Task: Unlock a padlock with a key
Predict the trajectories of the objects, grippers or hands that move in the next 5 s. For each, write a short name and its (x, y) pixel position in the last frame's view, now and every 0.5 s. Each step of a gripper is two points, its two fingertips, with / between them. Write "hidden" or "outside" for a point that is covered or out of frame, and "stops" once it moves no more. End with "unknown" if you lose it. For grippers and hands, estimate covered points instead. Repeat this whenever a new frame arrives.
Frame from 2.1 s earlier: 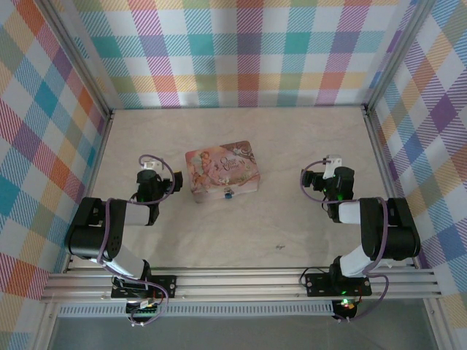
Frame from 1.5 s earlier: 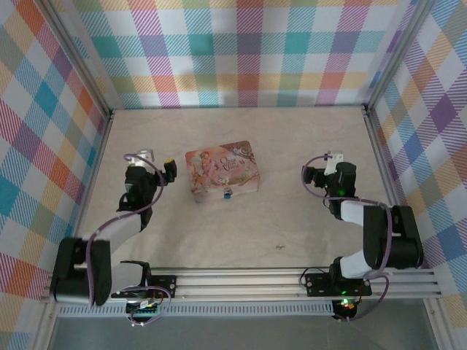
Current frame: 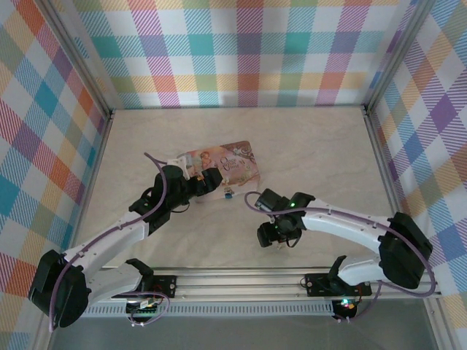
small metal key: (280, 247) hidden hidden hidden hidden hidden (254, 192) (253, 193) (254, 196) stops
robot's left gripper: (201, 177)/(220, 172) (199, 176)/(218, 171) (198, 175)/(218, 170) (198, 175)/(218, 170) (198, 175)/(218, 170) (201, 172)/(218, 165) (220, 162)/(233, 158) (228, 171)/(239, 171) (251, 184)/(258, 186) (257, 190)/(260, 190) (258, 189)/(258, 189)
robot's right gripper: (265, 239)/(282, 233) (272, 246)/(284, 242) (275, 246)/(283, 243) (276, 246)/(281, 244) (279, 243)/(279, 243) (265, 218)/(265, 218) (260, 197)/(260, 196) (253, 197)/(253, 197) (258, 198)/(258, 198) stops

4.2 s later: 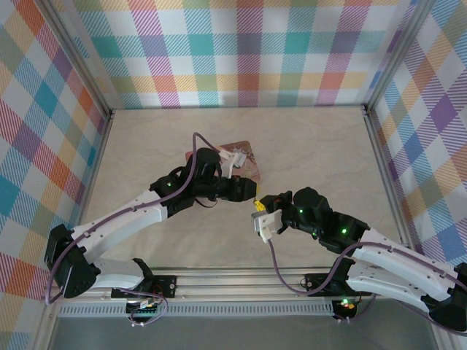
small metal key: (255, 198) (255, 198) (252, 195) (247, 188) (247, 184) (250, 184) (250, 184) (250, 184) (252, 185) (266, 190) (279, 194)
robot's left gripper: (254, 187)/(259, 189) (259, 190)/(259, 190) (255, 185)/(255, 185) (247, 175)/(247, 175) (247, 169)/(247, 169) (250, 170)/(250, 170) (250, 170)/(250, 170) (250, 170)/(250, 170) (246, 169)/(251, 171) (222, 156)/(241, 158) (243, 159)/(261, 164)
robot's right gripper: (258, 200)/(258, 200) (257, 200)/(257, 200) (257, 205)/(257, 197) (257, 200)/(264, 184) (250, 192)/(254, 181) (249, 188)/(252, 180) (248, 187)/(250, 181) (249, 183)/(250, 182) (252, 184)/(252, 184) (268, 190)/(268, 190) (286, 198)/(286, 198)

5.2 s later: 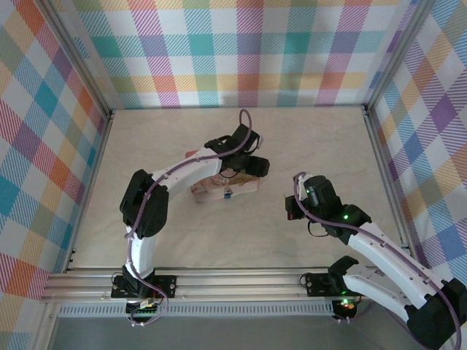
pink illustrated tin box: (223, 171) (225, 174) (228, 176) (231, 179) stops
robot's left gripper: (249, 163)/(265, 168) (256, 172)/(271, 179) (252, 186)/(267, 194) (216, 187)/(234, 193) (211, 198)/(228, 203) (216, 200)/(233, 205) (220, 201)/(234, 206) (221, 201)/(233, 205) (223, 202)/(232, 206) (226, 201)/(233, 204) (228, 202)/(233, 203)
robot's right gripper: (288, 198)/(288, 198) (294, 197)/(294, 197) (288, 198)/(288, 198) (263, 189)/(263, 189) (249, 182)/(249, 182) stops

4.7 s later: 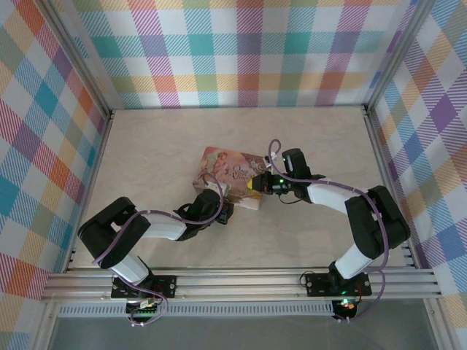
pink illustrated tin box: (231, 177) (232, 179) (235, 178) (239, 177) stops
small metal key: hidden hidden hidden (253, 209) (248, 209) (245, 207) (243, 205) (242, 204) stops
robot's left gripper: (228, 201)/(232, 203) (229, 201)/(233, 202) (232, 199)/(236, 199) (236, 197)/(240, 197) stops
robot's right gripper: (249, 184)/(249, 184) (252, 183)/(252, 183) (262, 187)/(262, 187) (257, 207)/(257, 207) (252, 209)/(252, 209) (248, 204)/(248, 204) (247, 203)/(247, 203) (246, 203)/(246, 203) (246, 202)/(246, 202) stops

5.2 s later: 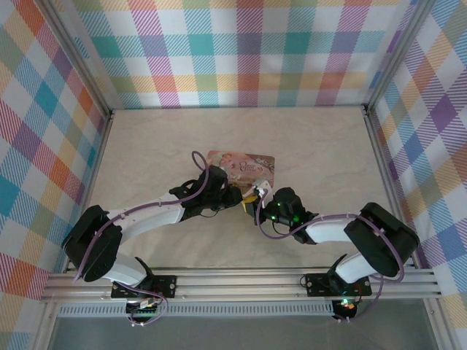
robot's left gripper: (238, 196)/(242, 195) (237, 195)/(241, 194) (237, 194)/(240, 193) (236, 193)/(240, 192) (234, 195)/(241, 193) (221, 189)/(233, 184) (215, 195)/(226, 187) (222, 197)/(229, 189) (226, 199)/(231, 192) (230, 198)/(234, 193) (230, 198)/(234, 193)
robot's right gripper: (245, 199)/(245, 199) (243, 197)/(243, 197) (241, 195)/(241, 195) (241, 194)/(241, 194) (241, 196)/(241, 196) (242, 201)/(242, 201) (241, 203)/(241, 203) stops

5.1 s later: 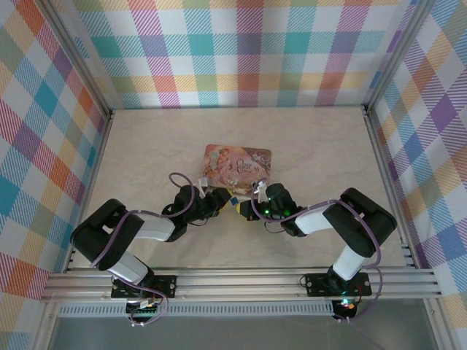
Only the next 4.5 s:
robot's left gripper: (229, 199)/(233, 193) (228, 203)/(233, 198) (233, 204)/(237, 199) (235, 201)/(238, 197) (236, 200)/(237, 198) (237, 197)/(238, 196) stops
robot's right gripper: (238, 205)/(238, 205) (238, 205)/(238, 205) (238, 204)/(238, 204) (238, 204)/(238, 204) (238, 203)/(238, 203) (237, 202)/(241, 202) (243, 198)/(254, 195) (249, 193)/(270, 177) (254, 198)/(272, 176) (252, 209)/(264, 185)

